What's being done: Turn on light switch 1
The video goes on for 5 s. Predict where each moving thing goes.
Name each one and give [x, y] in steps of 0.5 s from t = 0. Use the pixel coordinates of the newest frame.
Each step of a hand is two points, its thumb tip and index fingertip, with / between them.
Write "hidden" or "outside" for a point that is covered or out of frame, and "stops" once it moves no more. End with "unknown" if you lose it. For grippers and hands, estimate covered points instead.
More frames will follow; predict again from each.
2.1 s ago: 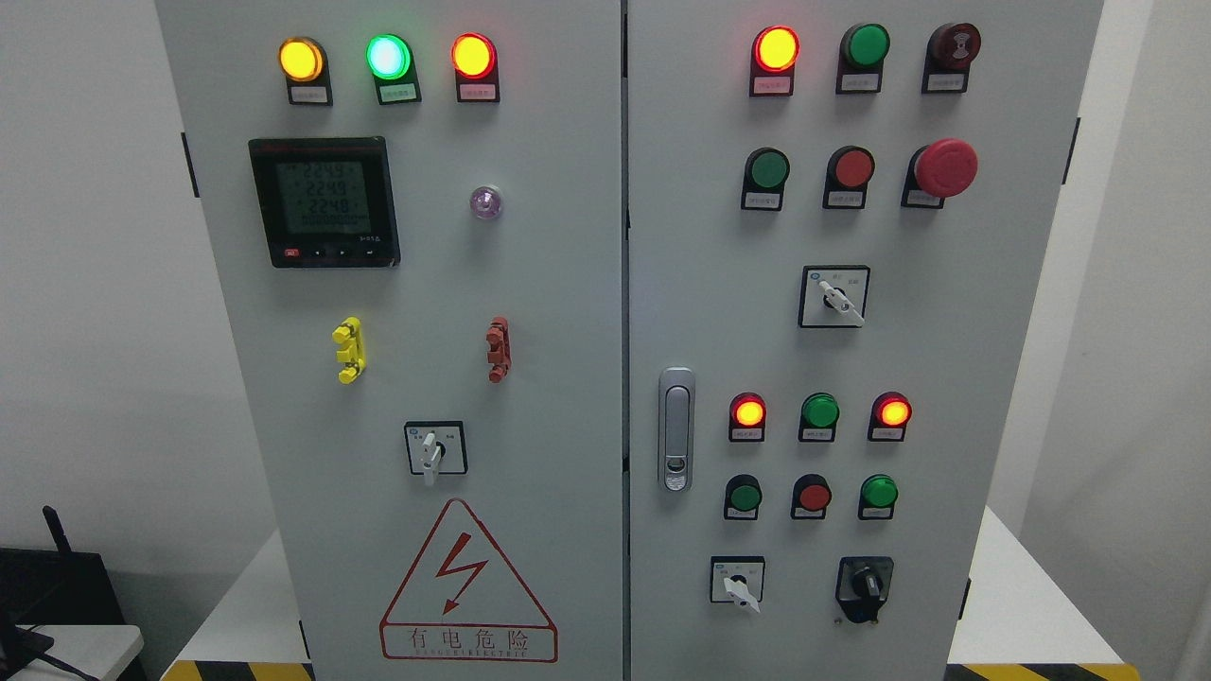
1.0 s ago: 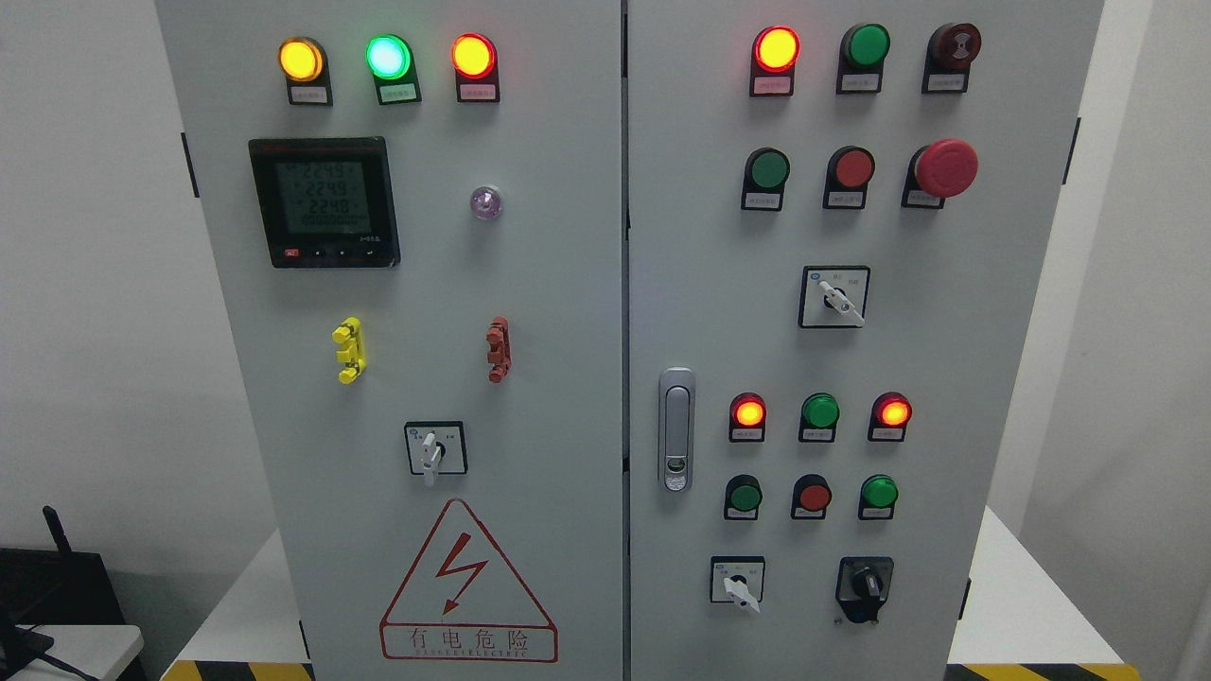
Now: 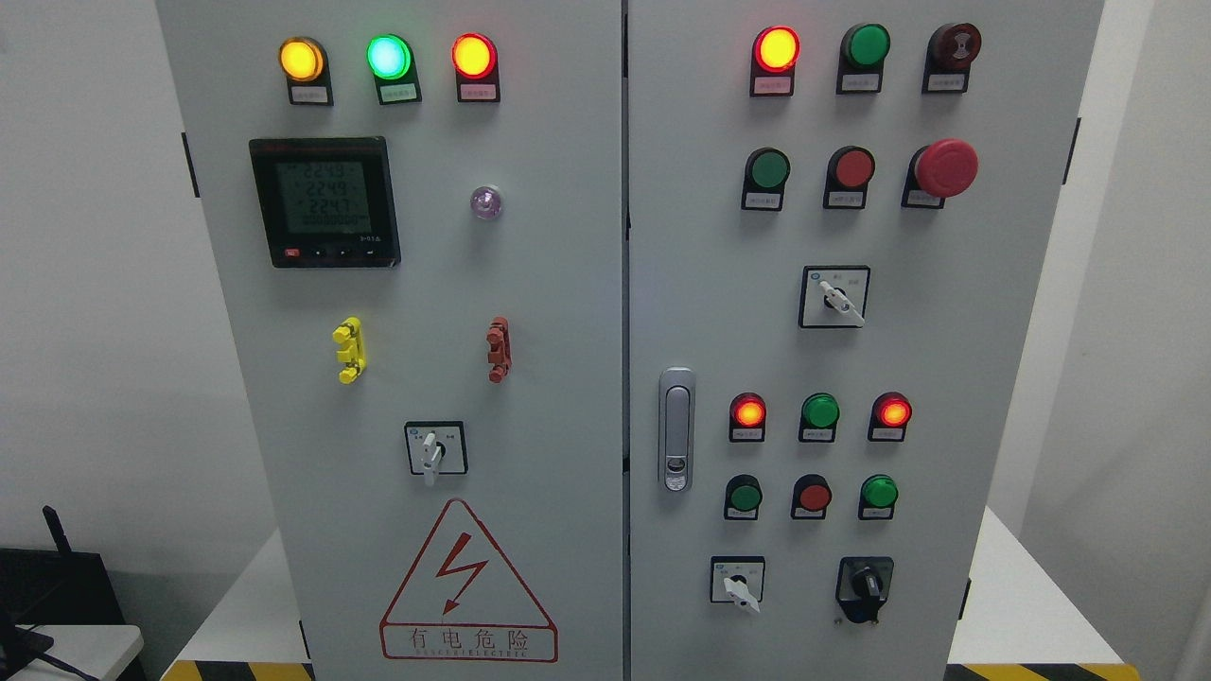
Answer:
grey robot hand: outside outside outside outside outside [223, 650]/[230, 628] [308, 578]/[309, 566] [369, 528]/[362, 526] [401, 500]/[389, 506] [416, 482]/[401, 494] [424, 473]/[406, 484]

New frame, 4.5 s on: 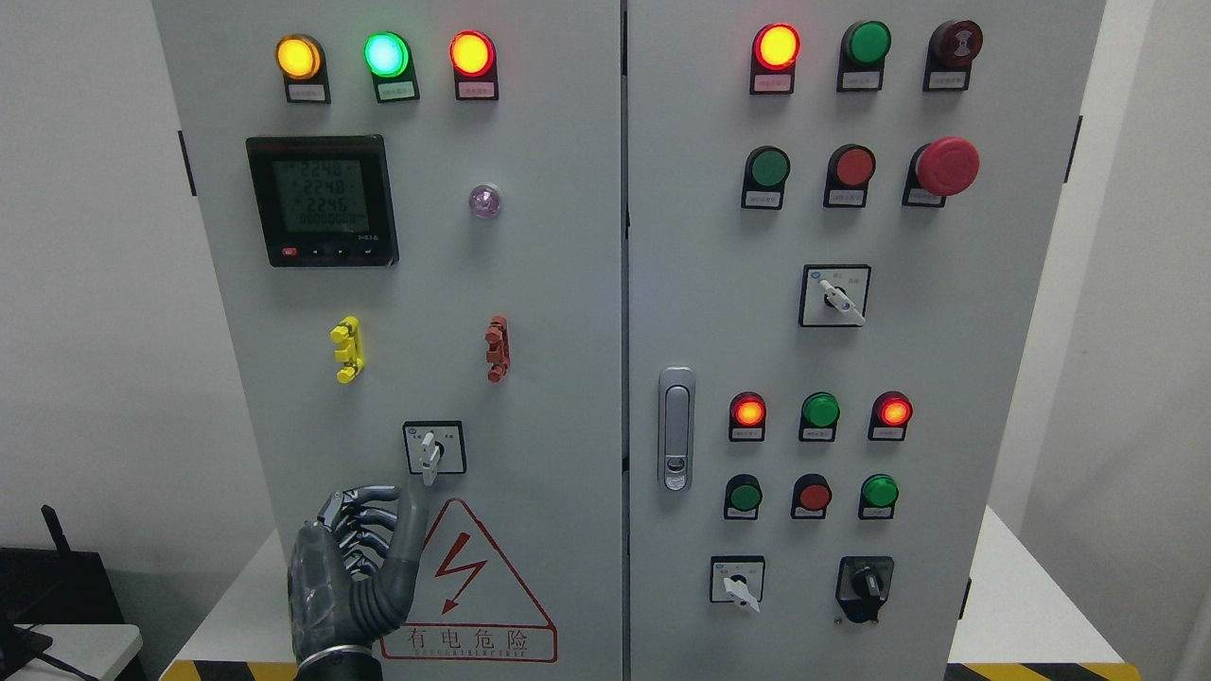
grey robot hand: [416, 482]/[401, 494] [424, 473]/[406, 484] [430, 464]/[411, 476] [432, 458]/[415, 472] [436, 452]/[420, 469] [439, 449]/[422, 469] [439, 446]/[422, 467] stops

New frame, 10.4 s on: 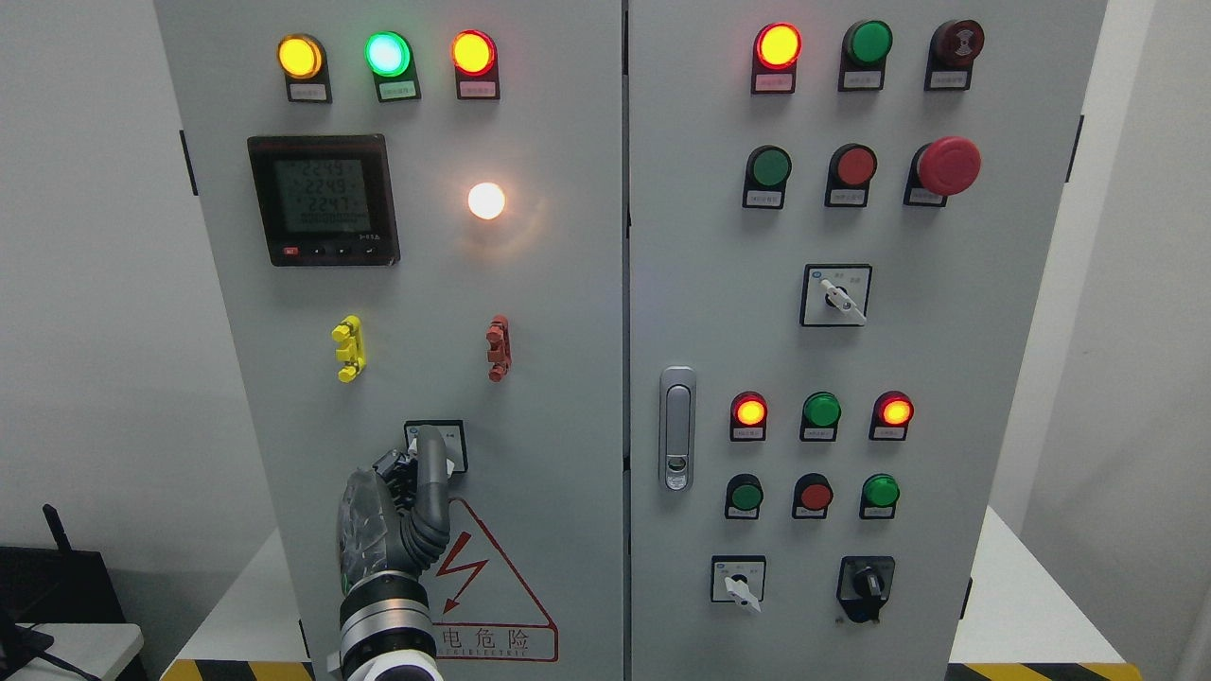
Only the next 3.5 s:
grey robot hand: [430, 433]/[416, 456] [430, 433]/[412, 456] [428, 446]/[405, 473] [430, 469]/[407, 492] [419, 554]/[401, 563] [392, 679]/[392, 673] outside outside

